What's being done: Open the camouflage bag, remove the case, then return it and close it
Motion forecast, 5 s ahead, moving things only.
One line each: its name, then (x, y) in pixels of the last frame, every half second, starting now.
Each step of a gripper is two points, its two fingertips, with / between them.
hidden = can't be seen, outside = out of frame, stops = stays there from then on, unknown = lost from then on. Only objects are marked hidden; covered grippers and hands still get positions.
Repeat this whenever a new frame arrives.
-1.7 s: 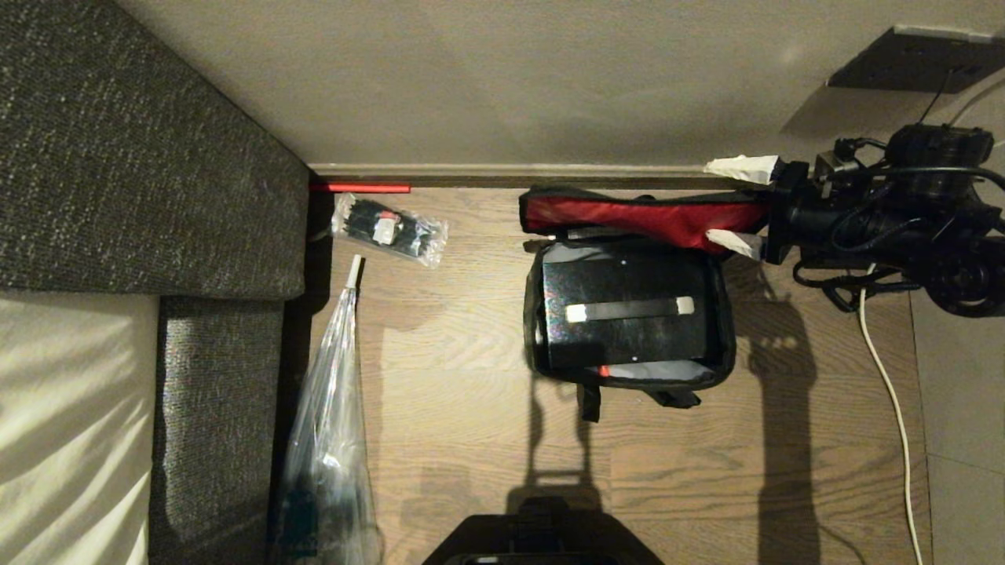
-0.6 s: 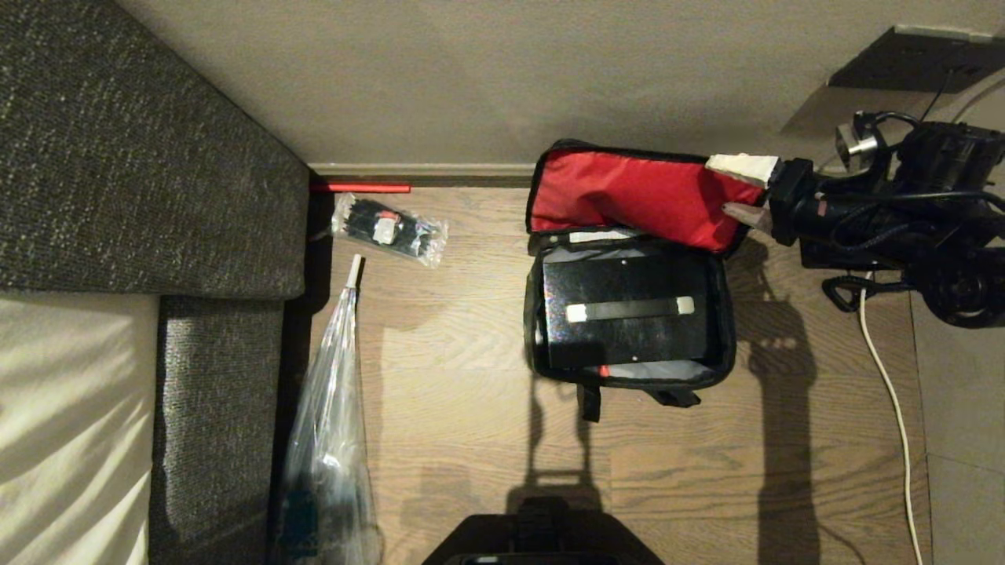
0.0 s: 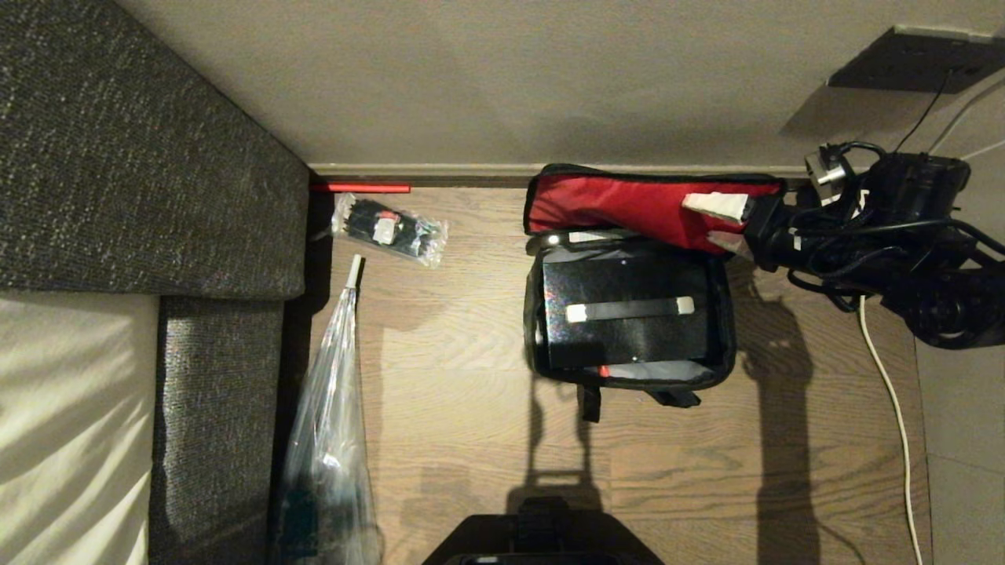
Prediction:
camouflage bag with red lining: (636, 279) (636, 273) (635, 264) stops
robot's right gripper: (682, 201)/(707, 232) (674, 212)/(707, 233) (673, 197)/(712, 210) (662, 200)/(706, 204) (654, 207)/(702, 208) (648, 226)/(697, 226) (646, 230)/(695, 232) (654, 219)/(700, 231) (667, 207)/(708, 229) (677, 236)/(713, 269) (681, 272)/(721, 300)

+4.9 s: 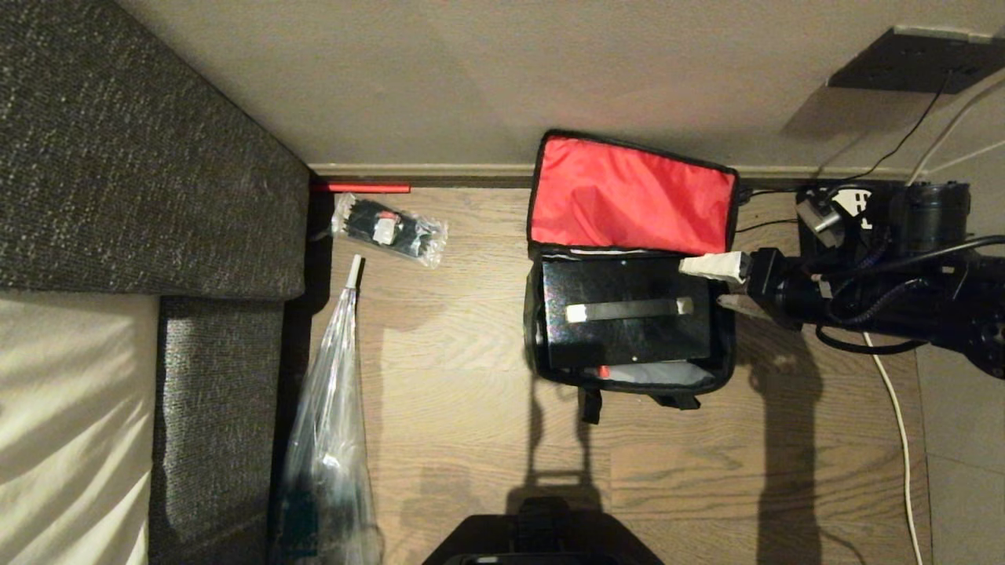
robot's right gripper: (679, 268)/(718, 298) (711, 257)/(744, 303) (742, 244)/(757, 286) (751, 274)/(751, 275) (747, 273)/(751, 280) (728, 247)/(747, 280) (711, 239)/(733, 283) (711, 251)/(725, 279) (717, 267)/(718, 269) (720, 243)/(721, 244) (723, 227)/(724, 229)

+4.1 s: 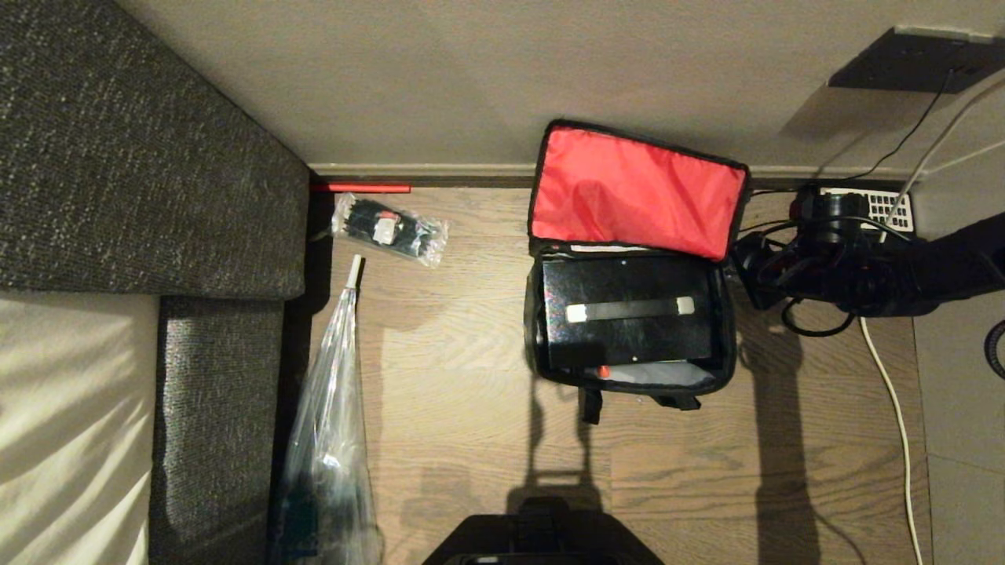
robot's right gripper: (718, 265)/(719, 267) (721, 235)/(721, 237) (725, 227)/(726, 229) (731, 222)/(732, 224) (724, 227)/(726, 229) (727, 229)/(729, 230) (720, 226)/(738, 245) (728, 247)/(758, 280) (757, 283)/(768, 306) (780, 362)/(781, 362) (902, 443)/(903, 443)

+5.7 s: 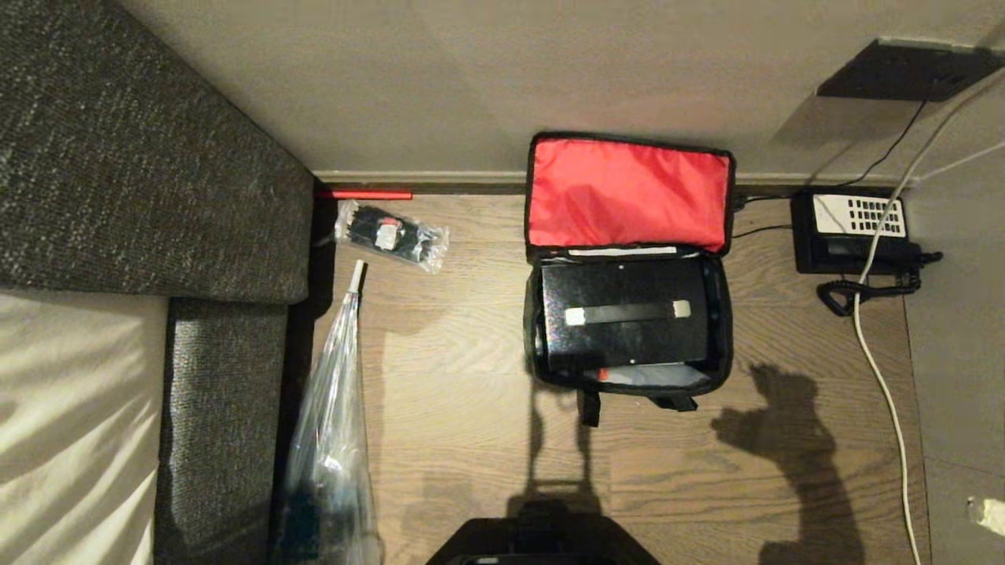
robot's right gripper: (965, 500)/(966, 500) (952, 492)/(952, 493) (948, 487)/(949, 488) (951, 482)/(952, 482) (929, 478)/(931, 477) (792, 404)/(804, 398) (670, 377)/(713, 345) (640, 367)/(661, 303) (630, 337)/(640, 276) (602, 332)/(607, 275) (608, 324)/(607, 271)

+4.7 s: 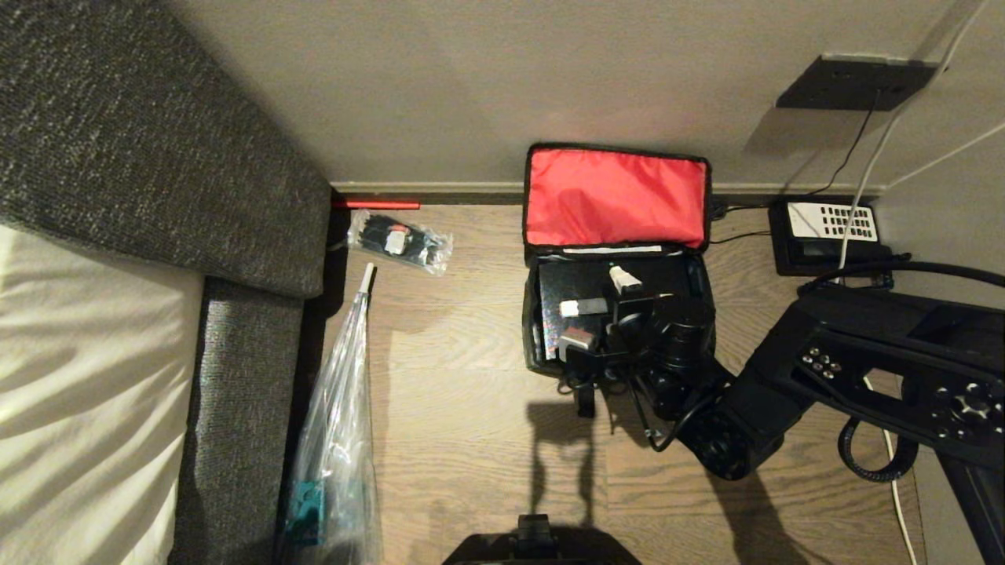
robot's right gripper: (606, 327)/(607, 273) (605, 324)/(604, 271) (608, 325)/(610, 272) (608, 313)/(615, 261) (603, 306)/(613, 255) (600, 299)/(612, 248) (612, 303)/(623, 252) (616, 320)/(630, 271) (603, 328)/(620, 282) (599, 317)/(615, 272) (605, 306)/(621, 261)

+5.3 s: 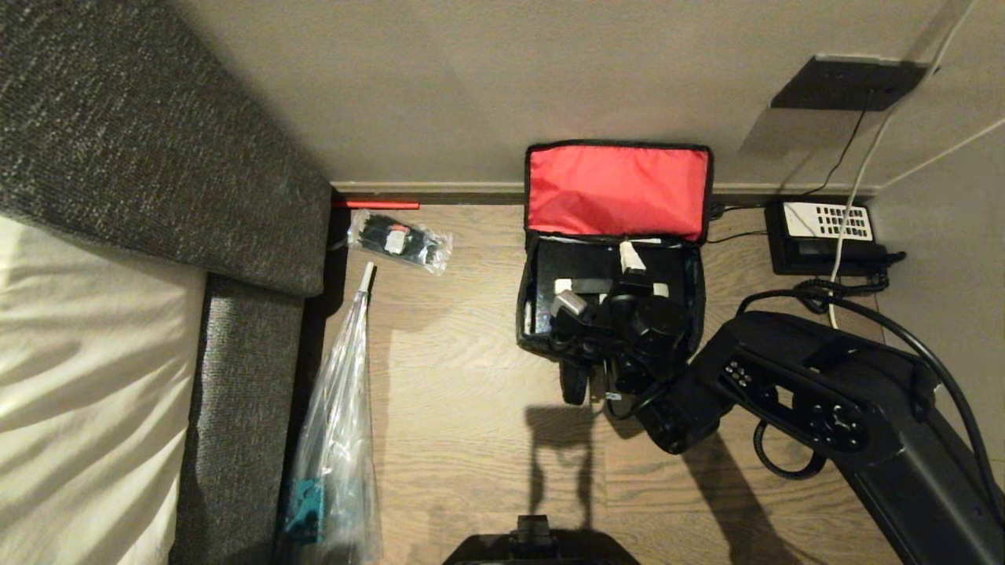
camouflage bag with red lining: (614, 253) (614, 253) (615, 253) (616, 253) (616, 251) (609, 244) (605, 239) stops
black case with handle: (609, 292) (610, 292) (610, 292) (610, 293) (608, 291) (605, 284) stops
robot's right gripper: (610, 302)/(626, 258) (613, 301)/(625, 266) (616, 290)/(618, 285) (612, 282)/(614, 278) (603, 264)/(605, 259) (602, 254)/(604, 248) (598, 252)/(600, 246) (600, 253)/(601, 247) (598, 255)/(600, 249) (601, 240)/(601, 239) (599, 236)/(599, 235)

